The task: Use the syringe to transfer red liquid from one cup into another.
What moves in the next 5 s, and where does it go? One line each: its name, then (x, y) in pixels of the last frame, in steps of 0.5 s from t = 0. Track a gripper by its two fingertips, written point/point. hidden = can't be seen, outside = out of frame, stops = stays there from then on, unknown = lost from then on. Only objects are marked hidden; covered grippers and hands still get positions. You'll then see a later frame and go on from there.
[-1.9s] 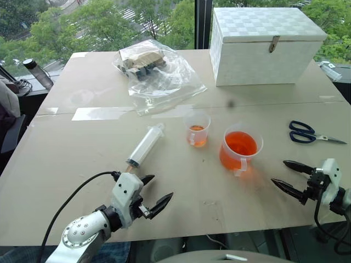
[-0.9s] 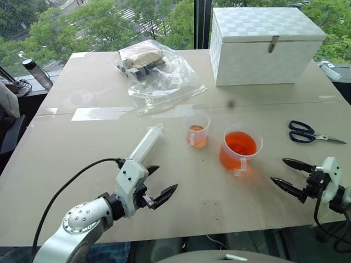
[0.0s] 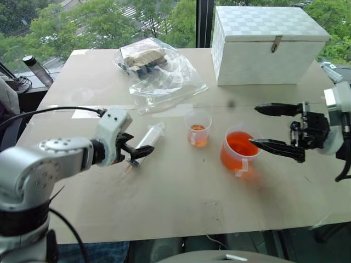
clear plastic syringe: (144, 147) (144, 147) (144, 147) (144, 147) (146, 145) (137, 117) (163, 56) (215, 47) (252, 89) (261, 102) (260, 106)
left gripper: (134, 136)/(155, 148) (133, 133)/(152, 148) (134, 132)/(150, 147) (141, 132)/(155, 147) (144, 135)/(154, 145) (131, 108)/(144, 118) (155, 44)/(171, 55) (207, 34)/(223, 45) (246, 83)/(255, 100) (257, 98)/(264, 115) (256, 102)/(263, 118)
right gripper: (254, 108)/(248, 140) (234, 108)/(230, 143) (228, 108)/(223, 143) (227, 108)/(220, 143) (227, 107)/(219, 141) (232, 107)/(226, 139) (260, 73)/(252, 96) (291, 38)/(277, 55) (303, 32)/(285, 51) (295, 56)/(278, 78) (272, 72)/(269, 80)

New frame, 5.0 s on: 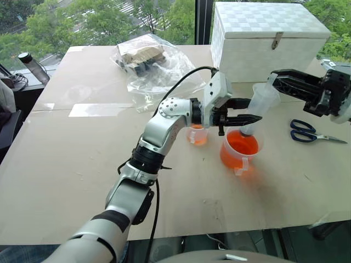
clear plastic syringe: (260, 106) (260, 108) (260, 101) (261, 98) (265, 97) (270, 83) (260, 75) (221, 70) (211, 71) (209, 74) (210, 75)
left gripper: (256, 102)/(263, 118) (255, 104)/(262, 119) (254, 100)/(261, 115) (253, 100)/(260, 115) (257, 99)/(264, 115) (261, 85)/(269, 103) (251, 77)/(260, 94) (213, 71)/(223, 85) (204, 75)/(214, 87) (201, 78)/(212, 90) (202, 78)/(213, 90)
right gripper: (272, 72)/(269, 80) (272, 76)/(269, 81) (277, 66)/(273, 73) (281, 61)/(276, 69) (316, 70)/(309, 79) (317, 80)/(309, 89) (306, 72)/(296, 82) (277, 29)/(263, 42) (245, 21)/(227, 35) (239, 22)/(221, 35) (239, 29)/(222, 42)

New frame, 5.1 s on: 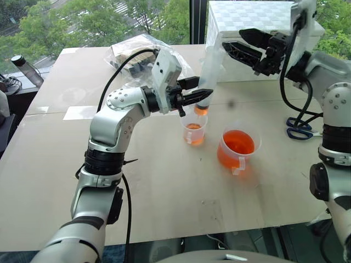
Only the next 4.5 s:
clear plastic syringe: (210, 75) (208, 75) (208, 78) (209, 84) (205, 86) (201, 84) (196, 82) (178, 93) (151, 119) (144, 129)
left gripper: (203, 78)/(213, 90) (202, 78)/(212, 89) (203, 79)/(213, 91) (204, 82)/(214, 95) (201, 82)/(212, 94) (196, 79)/(207, 92) (191, 77)/(203, 90) (172, 90)/(184, 102) (142, 118)/(155, 126) (128, 131)/(145, 140)
right gripper: (239, 31)/(222, 44) (223, 30)/(215, 42) (220, 38)/(217, 46) (219, 49)/(215, 56) (214, 56)/(210, 63) (216, 56)/(210, 64) (217, 57)/(211, 66) (244, 83)/(237, 93) (270, 133)/(263, 143) (281, 156)/(274, 167)

